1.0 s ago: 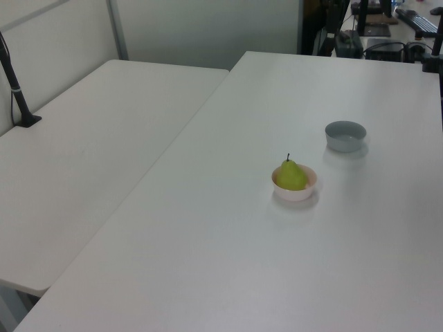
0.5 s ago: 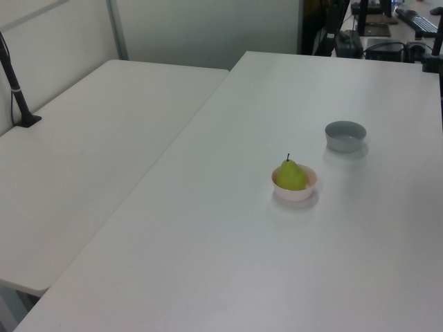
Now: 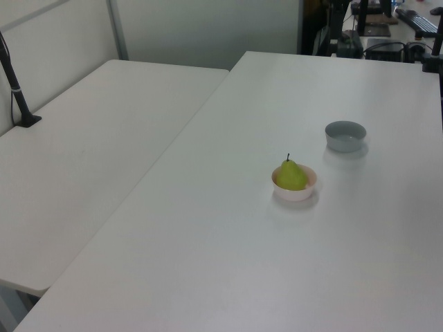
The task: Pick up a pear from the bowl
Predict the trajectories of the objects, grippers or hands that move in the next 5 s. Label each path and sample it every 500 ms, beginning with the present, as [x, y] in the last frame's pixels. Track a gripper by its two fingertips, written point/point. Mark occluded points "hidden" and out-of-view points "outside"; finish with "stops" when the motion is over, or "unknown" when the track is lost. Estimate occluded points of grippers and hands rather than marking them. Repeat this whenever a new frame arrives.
green pear: [291, 176] [291, 176] [291, 176] [291, 176] [291, 177] [291, 177] [291, 176] [294, 153] [305, 110] [316, 76] [324, 55]
gripper: [330, 42]/[331, 53] [324, 66]/[332, 78] [305, 110]/[306, 124] [293, 151]/[291, 167] [291, 163]/[290, 179] [293, 171]/[292, 183] [293, 171]/[292, 182] [296, 147]/[294, 157] [308, 100]/[305, 109] [318, 66]/[314, 74] [327, 49]/[327, 55]

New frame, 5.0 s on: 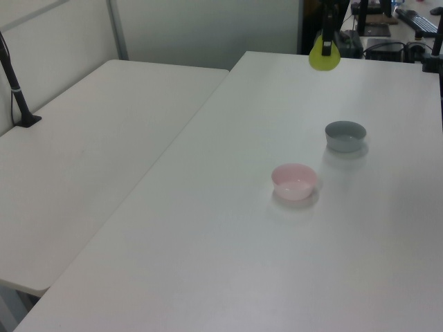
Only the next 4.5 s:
green pear: [325, 54] [315, 62] [314, 81] [314, 97] [314, 104] stops
gripper: [326, 49]/[326, 55] [318, 57]/[318, 63] [316, 76]/[315, 83] [316, 92]/[314, 99] [316, 97]/[315, 104] [315, 88]/[313, 99] [317, 66]/[310, 77] [338, 40]/[329, 49] [347, 30]/[337, 39] [333, 31]/[325, 40]

